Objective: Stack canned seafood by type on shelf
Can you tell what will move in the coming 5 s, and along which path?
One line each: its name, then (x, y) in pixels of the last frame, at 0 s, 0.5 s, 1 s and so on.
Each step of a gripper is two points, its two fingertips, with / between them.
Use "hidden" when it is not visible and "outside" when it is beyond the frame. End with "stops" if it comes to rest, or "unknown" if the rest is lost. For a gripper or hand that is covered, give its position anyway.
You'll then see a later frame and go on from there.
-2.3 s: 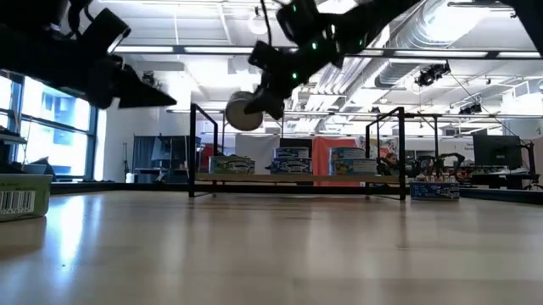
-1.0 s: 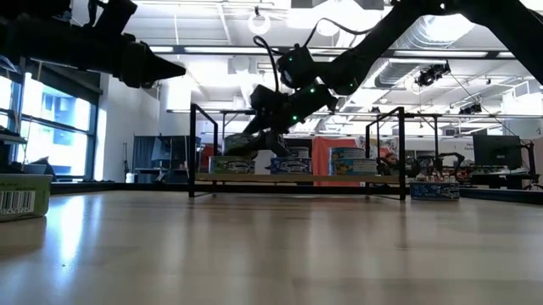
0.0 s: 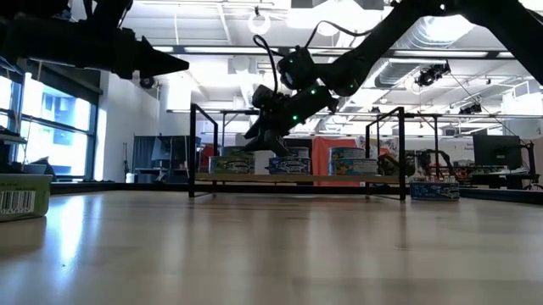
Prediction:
dark blue seafood can: (434, 191) (434, 191) (434, 191) (434, 191) (434, 191) (434, 191) (434, 191) (439, 192) (447, 193) (446, 193) (408, 194)
robot's left gripper: (189, 66)/(189, 66) (189, 67)/(189, 67) (188, 72)/(188, 72) (189, 68)/(189, 68) (188, 69)/(188, 69) (180, 80)/(180, 80) (175, 78)/(175, 78) (174, 66)/(174, 66) (171, 63)/(171, 63) (168, 61)/(168, 61) (170, 54)/(170, 54)
robot's right gripper: (244, 149)/(245, 138) (246, 100)/(252, 92) (310, 62)/(309, 65) (379, 108)/(374, 125) (472, 154)/(468, 145) (446, 156)/(446, 155) (440, 175)/(440, 175) (437, 187)/(437, 187) (447, 182)/(447, 182) (445, 148)/(445, 148) (367, 164)/(367, 164)

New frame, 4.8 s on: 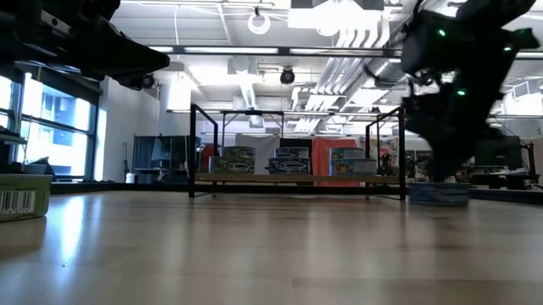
dark blue seafood can: (439, 194) (363, 195) (363, 195) (363, 195) (357, 192) (351, 190) (336, 188) (339, 196) (354, 196) (332, 187) (315, 179)
robot's left gripper: (169, 61)/(169, 61) (173, 54)/(173, 54) (271, 93)/(270, 92) (344, 168)/(335, 179) (343, 192)/(342, 193) (335, 185)/(335, 185) (327, 170)/(327, 170) (330, 171)/(320, 182) (322, 210)/(317, 214) (310, 180)/(310, 180) (305, 133)/(305, 133)
robot's right gripper: (438, 185)/(438, 185) (334, 123)/(334, 123) (368, 72)/(368, 72) (387, 61)/(387, 61) (388, 79)/(388, 79) stops

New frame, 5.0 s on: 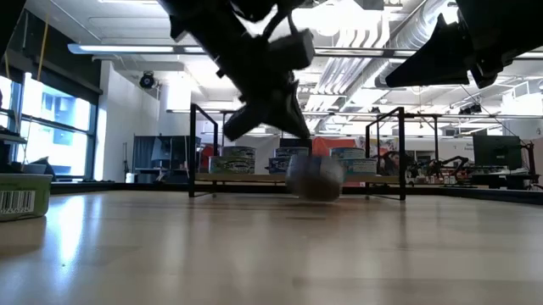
dark blue seafood can: (315, 178) (312, 190) (311, 193) (311, 193) (311, 193) (311, 193) (309, 192) (303, 175) (295, 132) (293, 134) (291, 142)
robot's left gripper: (306, 137)/(306, 137) (295, 139)/(295, 139) (322, 171)/(309, 176) (325, 149)/(317, 149) (326, 134)/(325, 133) (301, 185)/(293, 200) (299, 191)/(299, 192) (302, 177)/(302, 177) (299, 121)/(299, 121) (301, 127)/(301, 127) (296, 131)/(296, 131)

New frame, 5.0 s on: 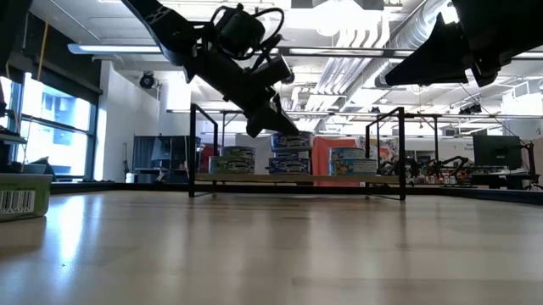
green seafood can: (10, 197) (10, 197) (10, 197) (10, 197) (10, 197) (40, 197) (90, 196) (140, 195) (187, 194) (214, 194) hidden
light blue yellowfin tuna can: hidden hidden hidden hidden hidden hidden hidden (12, 194) (84, 196) (183, 198) (241, 198)
robot's left gripper: (296, 131)/(296, 131) (296, 129)/(297, 131) (295, 125)/(297, 130) (292, 108)/(292, 114) (203, 113)/(197, 116) outside (140, 116)/(137, 115) outside (74, 174)/(73, 174) (229, 172)/(229, 172) (260, 166)/(260, 166)
robot's right gripper: (387, 78)/(387, 79) (387, 79)/(387, 79) (387, 79)/(387, 79) (387, 78)/(387, 78) (386, 77)/(386, 77) (377, 82)/(377, 82) (375, 83)/(375, 83) (371, 85)/(371, 85) (368, 87)/(368, 87) stops

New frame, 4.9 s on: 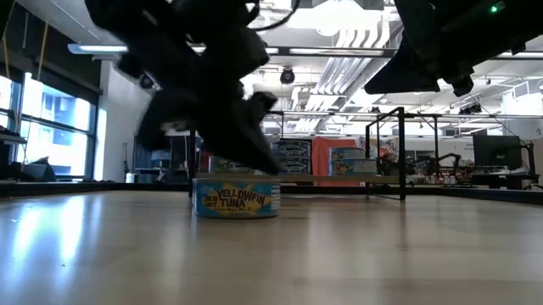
light blue yellowfin tuna can: (237, 198) (260, 199) (343, 200) (343, 200) (343, 200) (337, 199) (338, 193) (334, 182) (333, 193) (333, 197) (339, 190)
robot's left gripper: (280, 169)/(280, 169) (213, 184)/(213, 184) (277, 168)/(276, 168) (304, 160)/(284, 179) (278, 155)/(269, 163) (220, 107)/(213, 111) (187, 111)/(181, 113) (188, 110)/(182, 112) (188, 110)/(182, 112) (189, 114)/(183, 117) (196, 124)/(190, 128)
robot's right gripper: (366, 89)/(366, 89) (366, 89)/(366, 89) (364, 91)/(365, 91) (359, 98)/(359, 98) (351, 173)/(338, 160) (348, 216)/(342, 204) (347, 190)/(347, 189) (338, 149)/(338, 149) (350, 163)/(350, 163) (317, 189)/(316, 177) (330, 202)/(330, 202)

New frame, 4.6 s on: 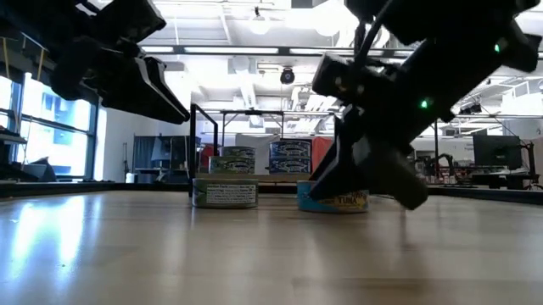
light blue yellowfin tuna can: (333, 197) (341, 188) (348, 176) (351, 149) (353, 129) (351, 140) (350, 149) (356, 151) stops
robot's left gripper: (189, 117)/(183, 120) (198, 121)/(192, 125) (201, 117)/(196, 119) (201, 117)/(195, 119) (200, 116)/(195, 119) (200, 115)/(195, 117) (200, 115)/(195, 117) (202, 112)/(197, 114) (202, 112)/(196, 115) (202, 112)/(196, 114) (203, 119)/(195, 121)
robot's right gripper: (314, 196)/(314, 185) (337, 198)/(337, 197) (340, 158)/(340, 158) (336, 138)/(336, 138) (346, 101)/(346, 101) (335, 124)/(335, 124) (350, 141)/(350, 141) (354, 143)/(354, 143) (342, 126)/(343, 123) (320, 104)/(323, 103) (347, 97)/(347, 106)

